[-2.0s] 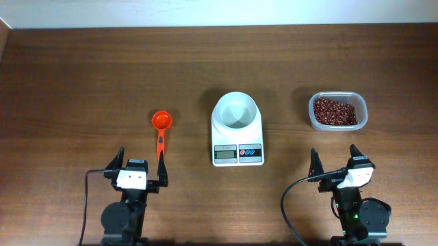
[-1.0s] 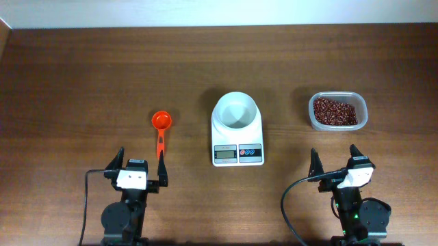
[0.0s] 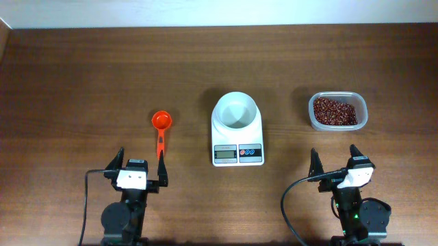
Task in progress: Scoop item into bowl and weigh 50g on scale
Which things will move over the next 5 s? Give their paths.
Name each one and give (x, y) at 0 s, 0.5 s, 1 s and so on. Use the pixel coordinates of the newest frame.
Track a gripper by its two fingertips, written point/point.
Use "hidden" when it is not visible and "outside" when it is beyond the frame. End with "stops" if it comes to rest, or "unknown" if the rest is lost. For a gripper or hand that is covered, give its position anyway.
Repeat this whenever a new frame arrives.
robot's left gripper: (124, 149)/(161, 151) (124, 149)/(161, 151) (124, 149)/(161, 151) (124, 149)/(161, 151) (113, 144)/(153, 145) (88, 129)/(139, 133) (125, 106)/(163, 113) (144, 124)/(175, 127) (151, 134)/(176, 136) (158, 130)/(171, 132) (158, 129)/(169, 129)

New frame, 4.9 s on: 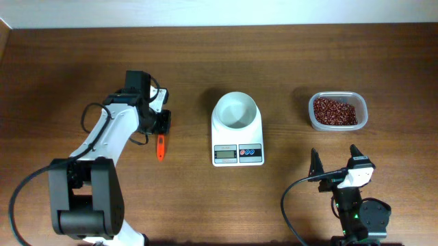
orange measuring scoop: (162, 131) (162, 131) (162, 131) (161, 130) (162, 128) (162, 118) (164, 104) (175, 100) (175, 97) (176, 97) (179, 98)
robot's left gripper: (159, 127)/(169, 128) (159, 135)/(169, 135) (156, 131)/(170, 132) (159, 132)/(170, 132) (160, 131)/(169, 132) (162, 131)/(167, 131) (166, 108)/(169, 105) (180, 104)/(181, 100) (180, 102)/(181, 98) (180, 102)/(181, 98) (188, 104)/(189, 99)
robot's right gripper: (315, 150)/(350, 146) (315, 150)/(350, 146) (315, 150)/(350, 146) (315, 150)/(350, 146) (315, 150)/(350, 146) (315, 150)/(350, 146) (315, 150)/(350, 146) (315, 150)/(350, 146) (309, 152)/(344, 144) (315, 90)/(351, 84) (231, 107)/(254, 101)

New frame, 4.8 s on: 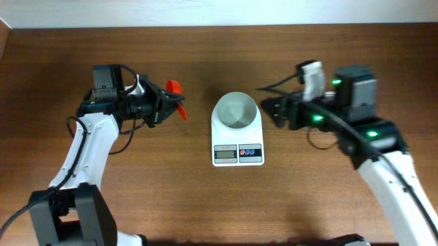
orange measuring scoop: (176, 97) (183, 99) (191, 101) (193, 105) (210, 102) (262, 99) (336, 109) (349, 109) stops
robot's left gripper: (182, 102)/(183, 98) (199, 108)/(200, 103) (199, 108)/(200, 103) (203, 109)/(204, 104) (197, 120)/(207, 91) (180, 109)/(198, 90) (166, 112)/(187, 99) stops
robot's right gripper: (262, 103)/(281, 98) (197, 112)/(221, 107) (191, 112)/(205, 111) (195, 110)/(200, 110) (204, 112)/(204, 112) (287, 95)/(287, 95) (350, 108)/(350, 108) (347, 104)/(348, 104) (339, 103)/(357, 103) (340, 104)/(354, 105) (346, 102)/(350, 103)

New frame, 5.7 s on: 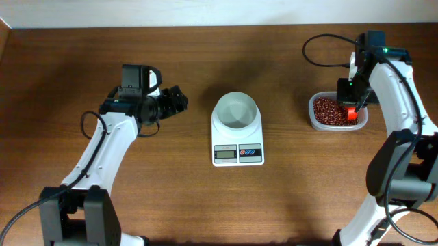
robot's left gripper: (163, 110)/(187, 100) (208, 112)/(208, 112) (246, 133)/(246, 133) (240, 147)/(240, 147) (242, 160)/(242, 160) (243, 156)/(243, 156) (242, 149)/(242, 149) stops
robot's right gripper: (349, 104)/(349, 104) (333, 103)/(366, 105) stops

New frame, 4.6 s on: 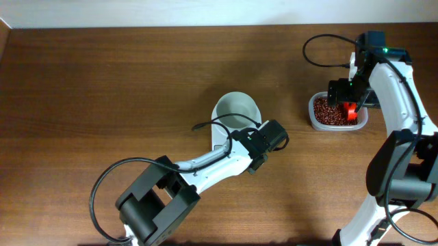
robot's left gripper: (244, 151)/(244, 151) (243, 151)/(243, 151) (243, 151)/(243, 151) (248, 131)/(248, 131) (129, 90)/(129, 90) (146, 105)/(146, 105) (217, 134)/(217, 134) (242, 144)/(242, 144) (242, 151)/(242, 151) stops

